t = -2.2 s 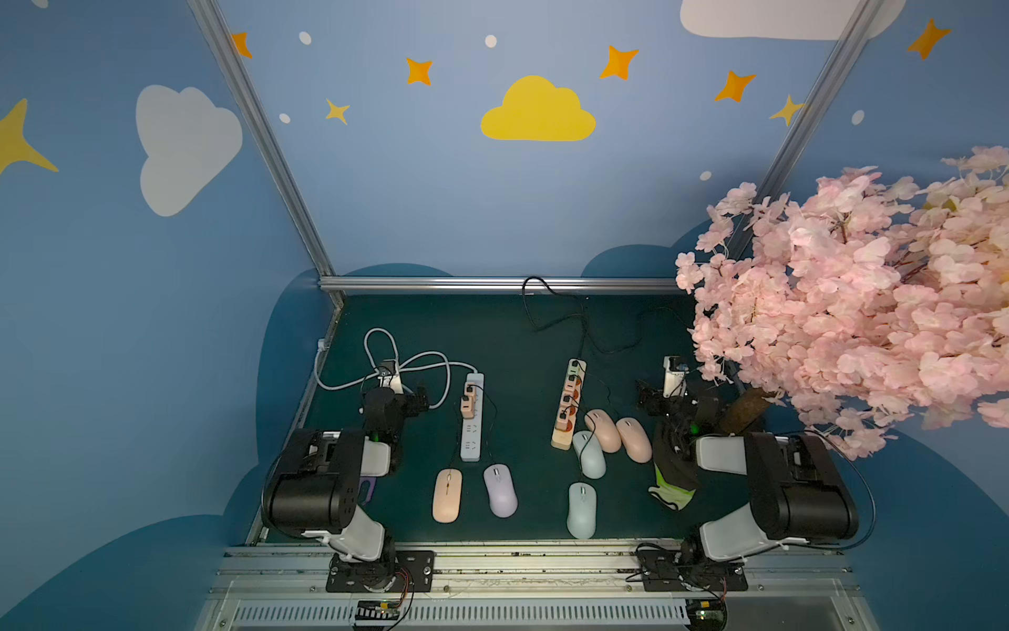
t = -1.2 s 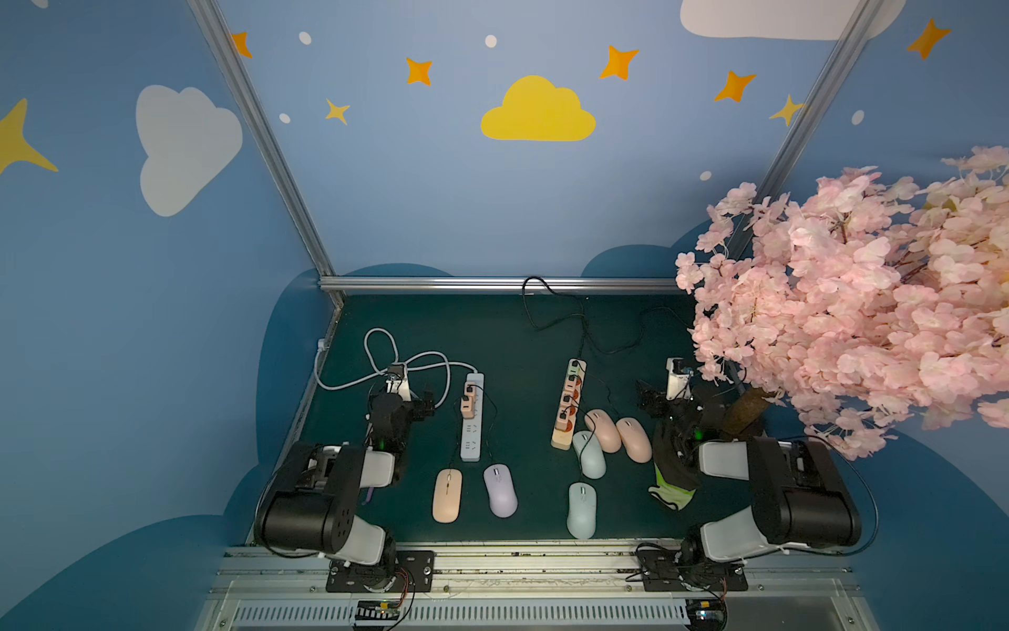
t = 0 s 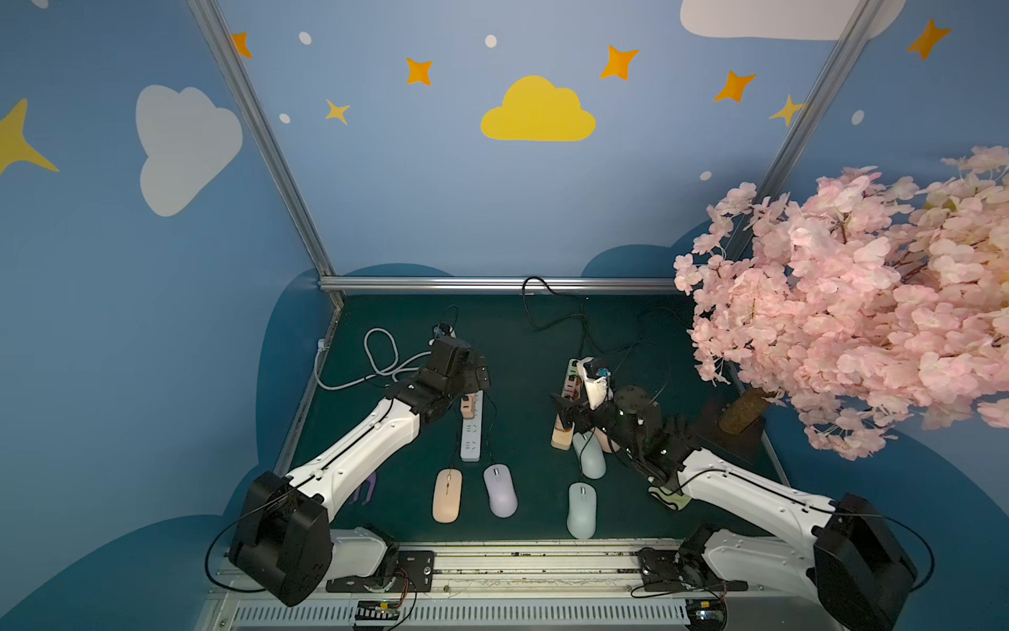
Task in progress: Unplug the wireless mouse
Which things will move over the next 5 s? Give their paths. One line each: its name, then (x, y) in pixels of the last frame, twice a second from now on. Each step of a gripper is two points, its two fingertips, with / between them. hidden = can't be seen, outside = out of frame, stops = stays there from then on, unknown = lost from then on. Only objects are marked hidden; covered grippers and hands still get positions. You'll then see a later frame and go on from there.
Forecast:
peach wireless mouse: (448, 495) (448, 495) (448, 495) (448, 495) (448, 495) (448, 495) (448, 495) (448, 495) (448, 490) (450, 461) (453, 435)
short black USB cable: (457, 435) (457, 435) (457, 435) (457, 435) (457, 435) (457, 435) (457, 435) (457, 435) (457, 432) (456, 416) (459, 400)
left gripper: (479, 364)/(486, 386) (482, 400)/(493, 416) (484, 435)/(500, 446) (479, 469)/(501, 473) (447, 492)/(477, 488) (431, 502)/(462, 497) (432, 499)/(464, 496) (431, 500)/(465, 500) (434, 494)/(464, 495) (436, 466)/(464, 469) (440, 440)/(467, 445)
right gripper: (558, 423)/(555, 401) (563, 436)/(559, 414) (567, 449)/(563, 427) (566, 461)/(561, 439) (544, 468)/(540, 447) (538, 463)/(533, 440) (538, 458)/(533, 435) (541, 459)/(536, 435) (544, 454)/(537, 430) (550, 436)/(544, 414) (552, 412)/(544, 393)

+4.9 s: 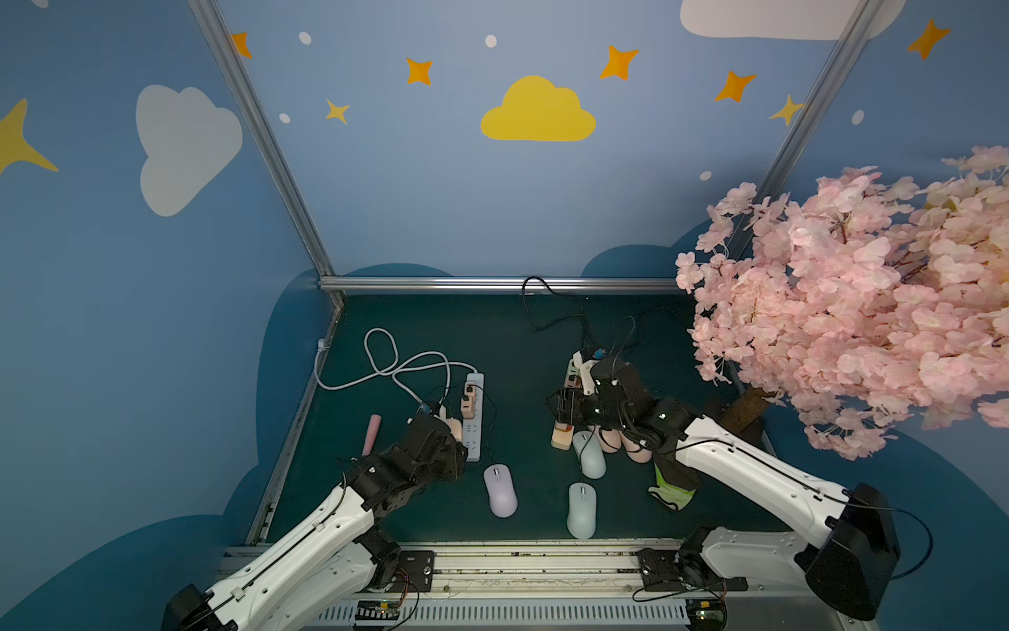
peach wireless mouse: (451, 439) (459, 422) (462, 420) (464, 421) (465, 421) (465, 417) (466, 412) (467, 407) (465, 435) (452, 440) (430, 448)
pale blue power strip: (471, 416) (471, 416) (471, 416) (471, 416) (471, 416) (471, 416) (471, 416) (471, 416) (478, 410) (492, 395) (494, 394)
lavender wireless mouse: (500, 491) (500, 491) (500, 491) (500, 491) (500, 491) (500, 491) (500, 491) (500, 491) (500, 491) (510, 475) (511, 473)
pink USB charger: (467, 407) (467, 407) hidden hidden hidden hidden hidden hidden (479, 396) (489, 387) (490, 386)
short black USB cable: (456, 404) (469, 389) (472, 387) (473, 388) (473, 388) (473, 386) (473, 381) (473, 375) (482, 362) (486, 361) (487, 379)
left gripper: (438, 443)/(465, 448) (447, 428)/(474, 436) (450, 426)/(476, 433) (451, 428)/(478, 434) (451, 427)/(478, 433) (453, 424)/(479, 430) (453, 418)/(480, 426) (454, 413)/(481, 421) (451, 440)/(477, 447) (438, 445)/(464, 451) (416, 454)/(444, 449)
right gripper: (555, 421)/(549, 401) (532, 387)/(519, 371) (483, 395)/(475, 380) (471, 393)/(465, 377) (471, 394)/(467, 379) (471, 387)/(470, 381) (471, 380)/(470, 373) (471, 372)/(470, 366) (485, 341)/(483, 336) (481, 342)/(480, 337) (482, 373)/(479, 368)

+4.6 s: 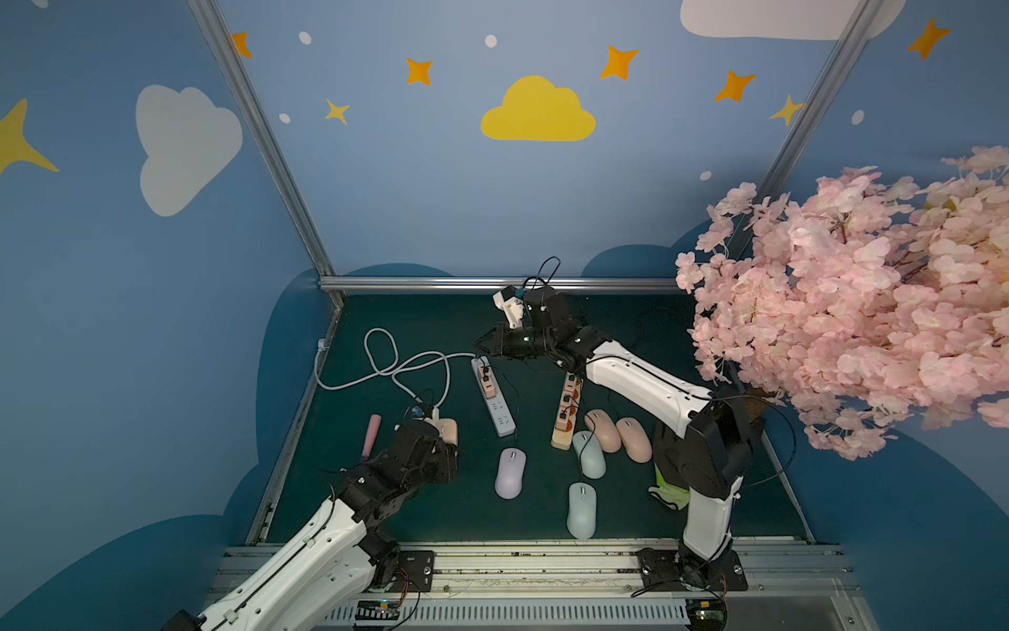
peach wireless mouse: (445, 439) (426, 450) (409, 457) (403, 460) stops
short black USB cable: (486, 363) (487, 383) (490, 397) (493, 402) (498, 404) stops
left gripper: (430, 443)/(457, 448) (412, 456)/(440, 449) (396, 462)/(425, 452) (388, 460)/(425, 449) (404, 436)/(434, 434) (431, 399)/(443, 414) (429, 397)/(440, 411) (429, 396)/(440, 410) (429, 396)/(440, 410) (437, 394)/(447, 408) (457, 397)/(470, 412)
right gripper: (478, 347)/(476, 342) (483, 380)/(480, 374) (484, 405)/(481, 399) (492, 416)/(484, 407) (502, 415)/(490, 403) (503, 403)/(489, 390) (495, 394)/(481, 384) (495, 391)/(480, 385) (494, 388)/(478, 385) (487, 389)/(478, 379) (482, 390)/(477, 377)

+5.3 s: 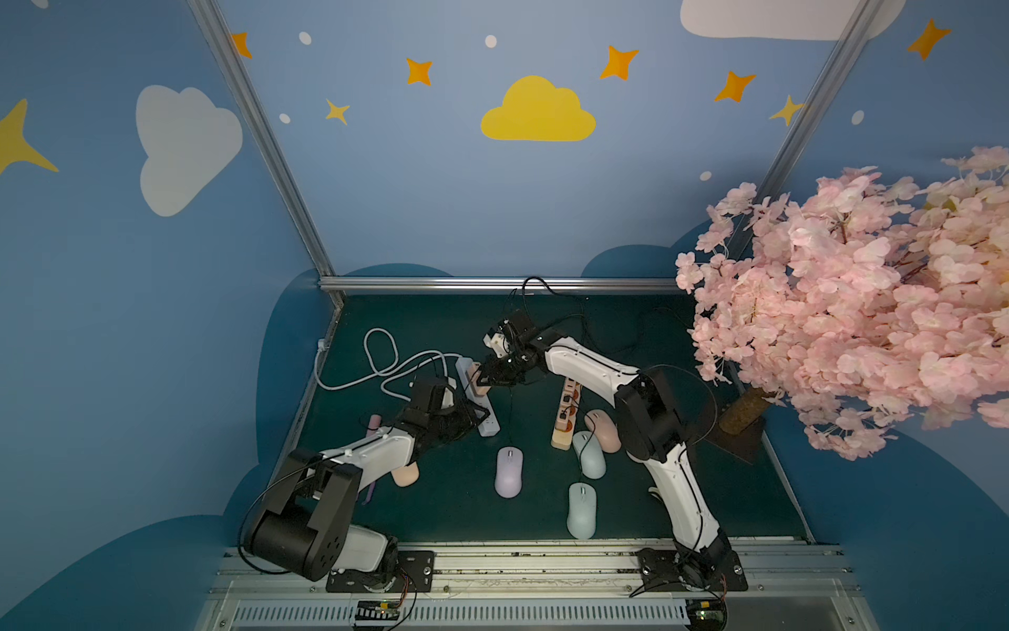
pink USB charger: (479, 386) (479, 386) (479, 386) (484, 387) (489, 388) (488, 388) (487, 388) (487, 385) (492, 371) (506, 365) (521, 359)
short black USB cable: (503, 401) (503, 401) (503, 401) (508, 402) (514, 404) (513, 403) (513, 403) (512, 400) (512, 391) (518, 385) (524, 379)
right gripper: (481, 390)/(476, 377) (481, 390)/(476, 377) (481, 390)/(476, 377) (486, 391)/(482, 378) (490, 393)/(487, 379) (489, 393)/(486, 379) (488, 393)/(485, 379) (488, 390)/(485, 376) (494, 377)/(489, 364) (508, 372)/(504, 358) (522, 367)/(519, 353)

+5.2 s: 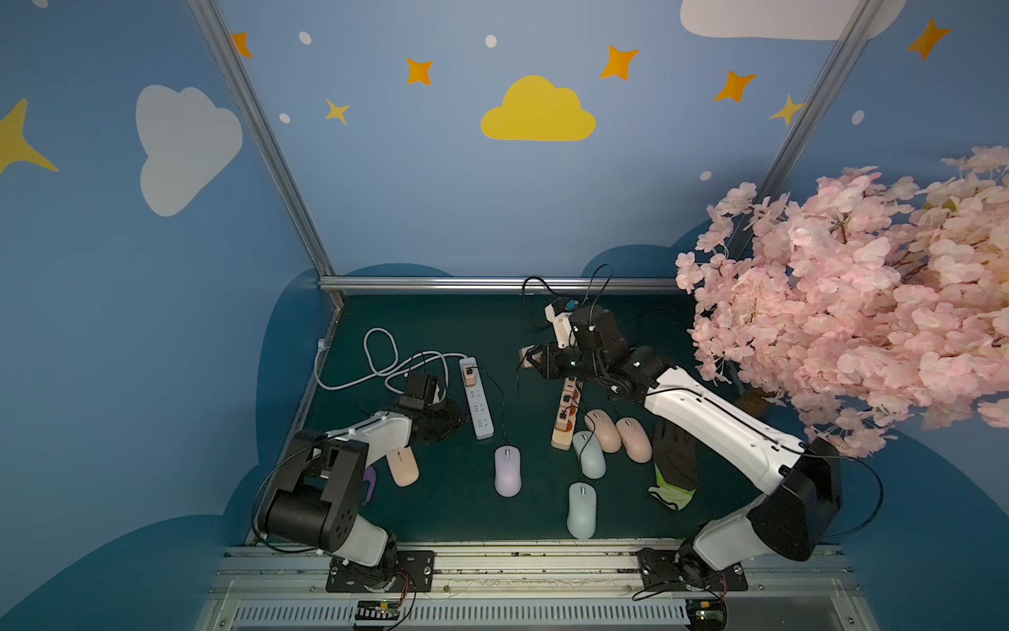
pink USB charger: (527, 357) (543, 351) (545, 343) (534, 345) (525, 351) (522, 352) (523, 354) (525, 357) (519, 360) (512, 365) (478, 378)
short black USB cable: (527, 377) (542, 369) (555, 358) (552, 359) (544, 362) (542, 363) (544, 361) (545, 360) (553, 352) stops
left gripper: (454, 402)/(465, 418) (468, 377)/(481, 391) (488, 358)/(506, 374) (515, 345)/(530, 368) (519, 342)/(532, 363) (517, 345)/(528, 362) (518, 347)/(527, 363) (519, 349)/(528, 366) (513, 354)/(522, 370) (504, 359)/(514, 375) (470, 375)/(485, 386)
right gripper: (528, 364)/(525, 350) (544, 358)/(542, 344) (547, 351)/(547, 336) (539, 352)/(538, 338) (533, 357)/(528, 342) (531, 358)/(528, 341) (533, 353)/(530, 340) (534, 347)/(533, 339) (541, 339)/(540, 332) (551, 334)/(549, 327) (559, 336)/(558, 329)

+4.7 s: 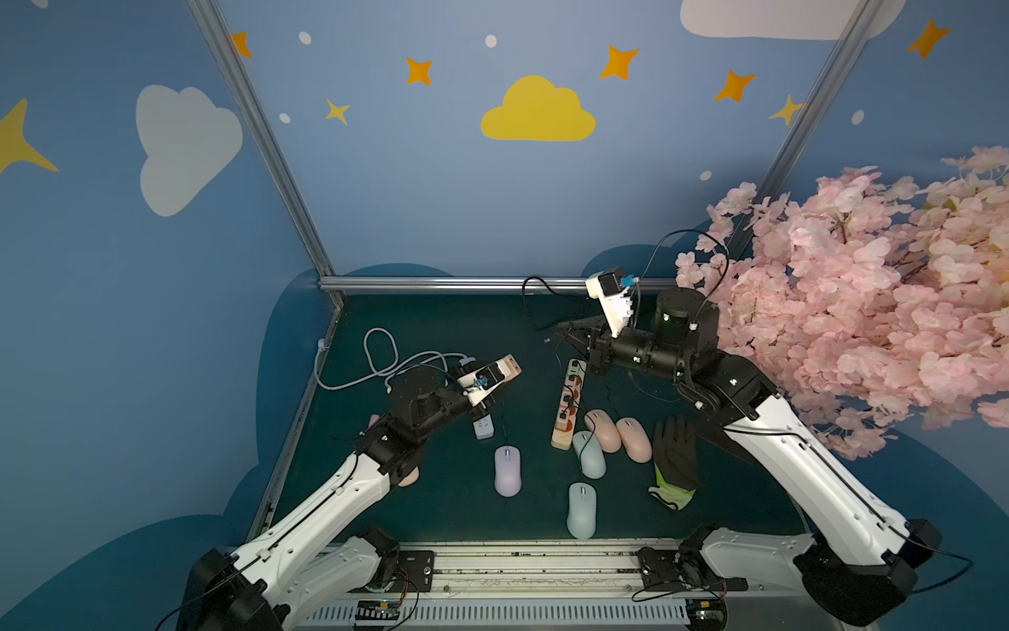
pink USB charger: (508, 368) (459, 385) (423, 410) hidden (400, 421) (400, 421) (400, 421) (400, 421) (400, 421) hidden hidden
short black USB cable: (561, 347) (558, 350) (550, 368) (525, 394) (520, 398) (482, 417) (444, 437) (429, 448) (429, 454) stops
left gripper: (500, 361)/(509, 377) (451, 385)/(468, 391) (415, 413)/(434, 410) (396, 424)/(415, 416) (391, 428)/(411, 420) (383, 406)/(400, 409) (375, 385)/(389, 399) (375, 377)/(388, 394) (379, 376)/(393, 394) (425, 381)/(437, 404) (437, 387)/(448, 408)
right gripper: (557, 333)/(555, 327) (561, 338)/(560, 331) (553, 353)/(552, 347) (525, 383)/(523, 379) (520, 388)/(519, 383) (481, 406)/(479, 401) (443, 424)/(440, 419) (430, 432)/(423, 424) (435, 435)/(421, 421) (477, 426)/(462, 408) (495, 445)/(481, 424)

